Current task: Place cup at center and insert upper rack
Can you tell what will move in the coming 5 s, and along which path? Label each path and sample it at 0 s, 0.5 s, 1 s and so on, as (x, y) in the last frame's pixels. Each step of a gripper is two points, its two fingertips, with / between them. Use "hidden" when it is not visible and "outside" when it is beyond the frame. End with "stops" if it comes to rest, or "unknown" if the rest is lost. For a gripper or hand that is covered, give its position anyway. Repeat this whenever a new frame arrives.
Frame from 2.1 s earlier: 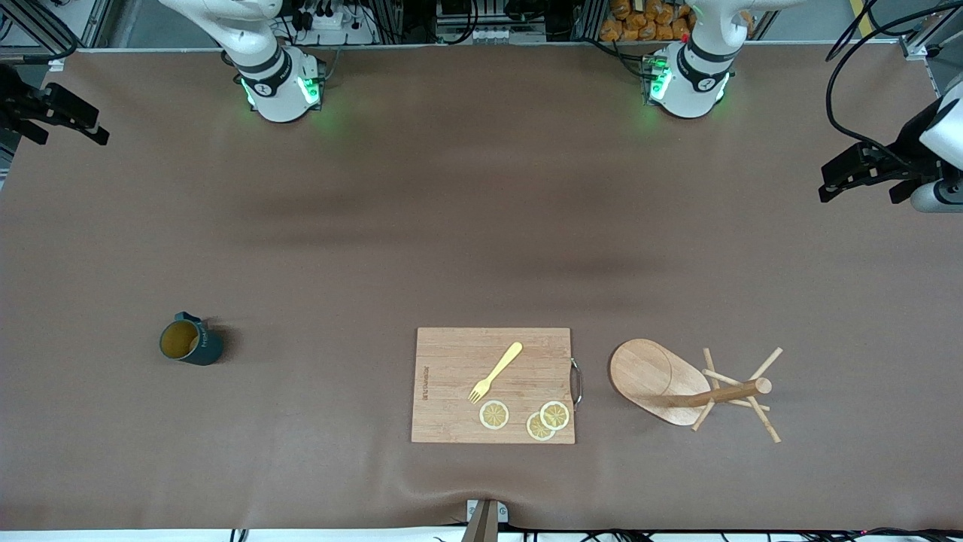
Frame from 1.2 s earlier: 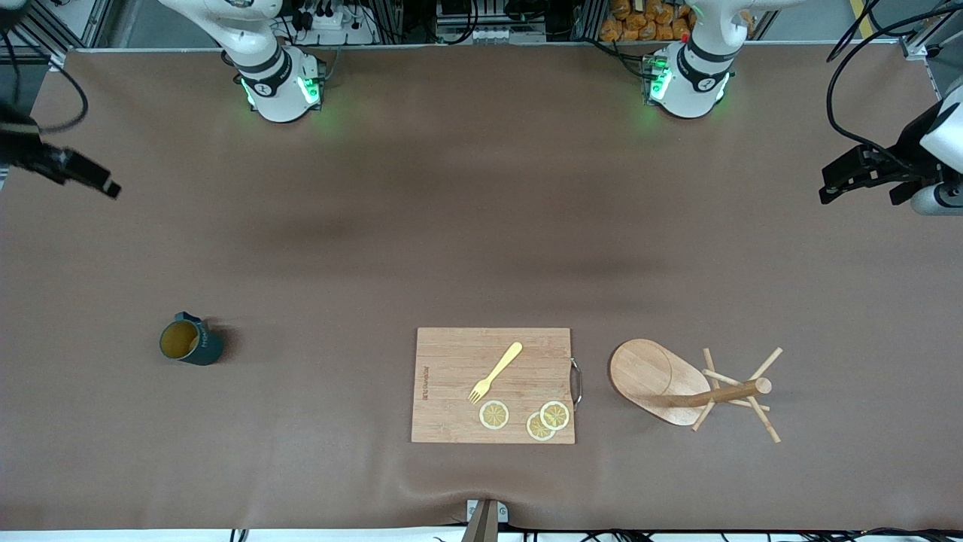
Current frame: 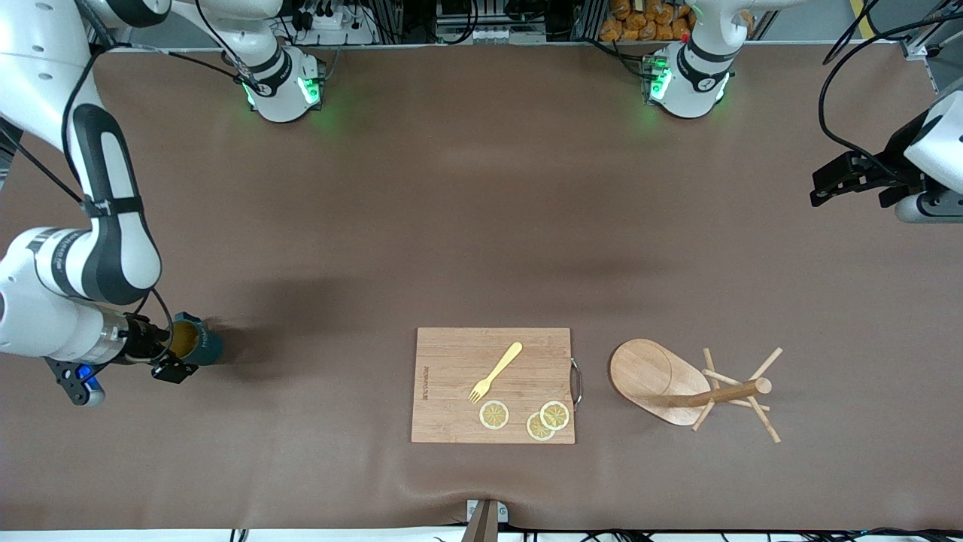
dark teal mug: (191, 340) (191, 340) (191, 340) (195, 347) (255, 319) hidden hidden hidden hidden hidden hidden
robot's left gripper: (815, 202)/(878, 202) (814, 206)/(877, 206) (811, 208)/(874, 208) (810, 208)/(872, 209) (811, 209)/(874, 210) (811, 210)/(873, 210) (808, 212)/(870, 213) (801, 222)/(862, 223) (800, 225)/(861, 226) (787, 227)/(847, 228) (782, 225)/(843, 227)
robot's right gripper: (166, 337)/(190, 369) (167, 345)/(190, 376) (182, 351)/(194, 368) (193, 359)/(194, 360) (245, 334)/(247, 335) (377, 277)/(379, 278) (483, 212)/(484, 213) (506, 189)/(508, 190) (498, 211)/(499, 212) (499, 212)/(500, 213) (494, 211)/(507, 219)

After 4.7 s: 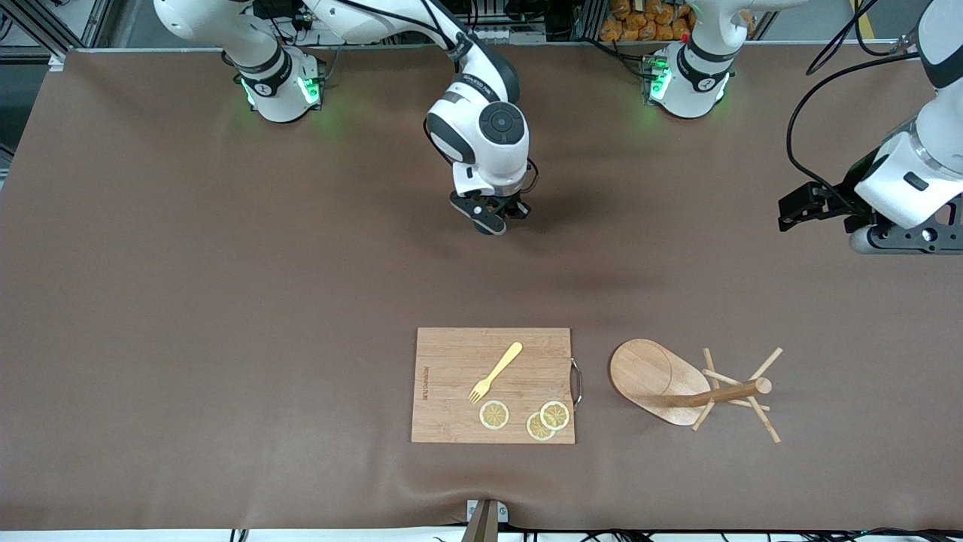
robot's left gripper: (783, 226)/(843, 227) (774, 219)/(836, 222) (744, 215)/(805, 209) (671, 212)/(725, 196) (564, 210)/(612, 183) (475, 173)/(512, 144) (448, 179)/(477, 153) (445, 188)/(471, 164) (453, 195)/(475, 172) (461, 202)/(478, 183) (466, 205)/(478, 192)
robot's right gripper: (499, 212)/(503, 214) (488, 211)/(512, 226) (434, 223)/(472, 244) (326, 237)/(370, 253) (213, 230)/(263, 234) (123, 212)/(176, 212) (111, 201)/(168, 201) (112, 199)/(168, 199) (111, 201)/(168, 202) stops

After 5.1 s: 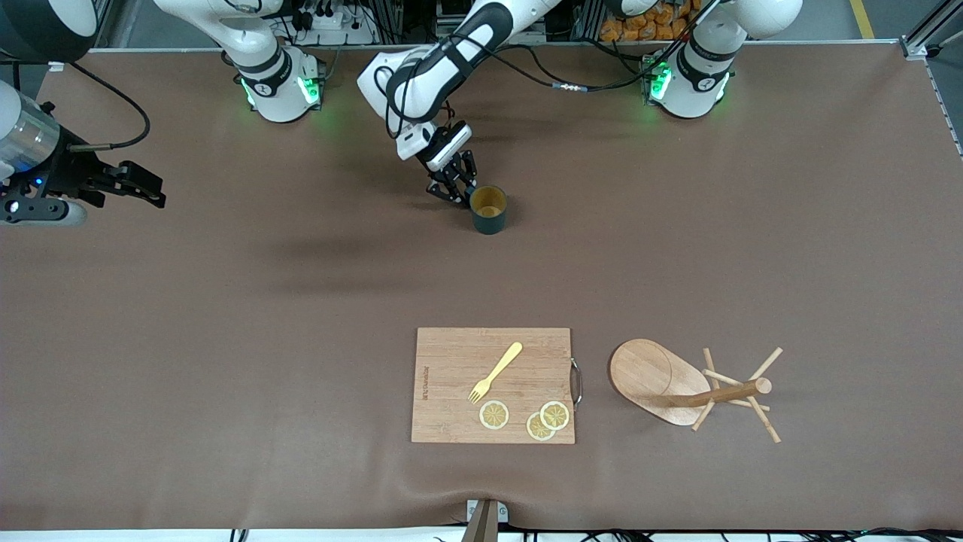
dark teal mug: (487, 209) (483, 215) (497, 233) (526, 259) (574, 292) (625, 324) (658, 347) (677, 363) (687, 370) (689, 369) (694, 366)
robot's left gripper: (466, 205)/(477, 193) (464, 207)/(469, 201) (467, 224)/(472, 217) (505, 247)/(510, 237) (558, 280)/(563, 269) (620, 316)/(621, 303) (685, 350)/(683, 337) (700, 363)/(697, 349) (710, 367)/(707, 354) stops

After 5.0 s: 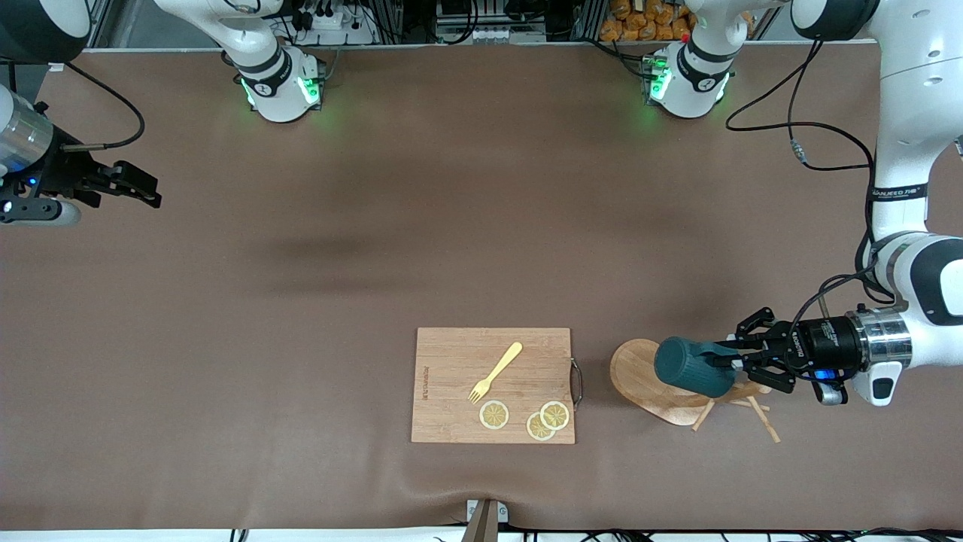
robot's left gripper: (714, 361)/(711, 349) (722, 358)/(719, 347) (724, 358)/(721, 346) (728, 359)/(725, 348) (727, 359)/(724, 348) (728, 359)/(724, 348) (728, 359)/(725, 349) (734, 368)/(726, 343) (752, 381)/(735, 332) (760, 364)/(745, 315) (739, 318)/(743, 277)

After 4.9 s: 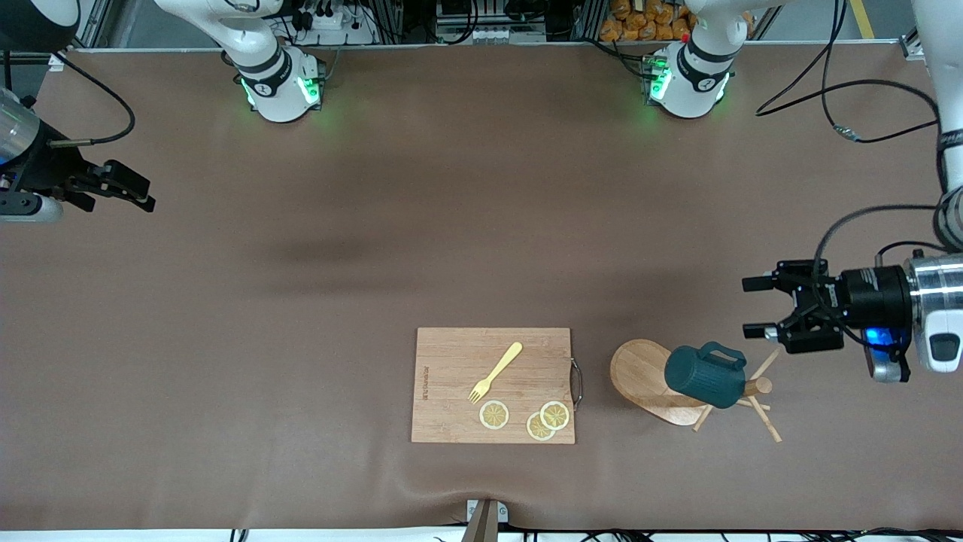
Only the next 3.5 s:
robot's left gripper: (744, 330)/(742, 286) (723, 275)/(747, 243) (716, 254)/(761, 228) (744, 249)/(790, 222) (781, 235)/(835, 213) (804, 229)/(859, 209) (809, 204)/(868, 189) (805, 182)/(865, 171)

